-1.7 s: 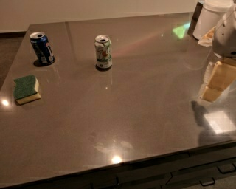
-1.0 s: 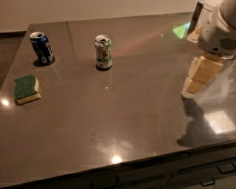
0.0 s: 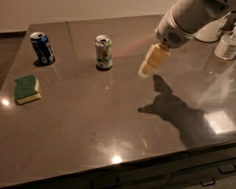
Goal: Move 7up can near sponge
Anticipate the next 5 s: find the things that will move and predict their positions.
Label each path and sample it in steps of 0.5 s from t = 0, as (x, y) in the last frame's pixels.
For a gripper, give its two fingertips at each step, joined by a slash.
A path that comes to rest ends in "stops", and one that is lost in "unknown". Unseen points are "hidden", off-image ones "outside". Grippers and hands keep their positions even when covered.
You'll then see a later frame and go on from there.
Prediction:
white and green 7up can: (104, 52) (104, 52) (104, 52) (104, 52) (104, 52) (104, 52) (104, 52) (104, 52) (103, 52) (101, 53) (94, 55)
robot gripper: (141, 76)/(147, 58) (127, 69)/(134, 52) (112, 65)/(123, 48) (102, 62)/(114, 46) (100, 63)/(112, 46) (95, 62)/(107, 45) (92, 61)/(104, 44) (90, 59)/(100, 44) (92, 56)/(98, 46) (91, 55)/(95, 48) (85, 58)/(88, 50)

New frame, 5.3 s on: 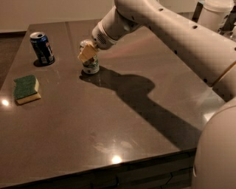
white and green 7up can: (90, 57) (89, 57) (89, 57) (89, 57) (88, 56) (85, 54) (76, 54) (68, 60) (61, 65) (60, 65) (59, 66)
robot gripper: (80, 59)/(83, 52) (80, 59)/(83, 52) (80, 59)/(83, 52) (80, 59)/(83, 52) (78, 58)/(82, 51) (74, 57)/(78, 50) (65, 58)/(69, 50) (57, 64)/(61, 55) (50, 68)/(54, 60) (48, 69)/(52, 61) (48, 71)/(52, 61)

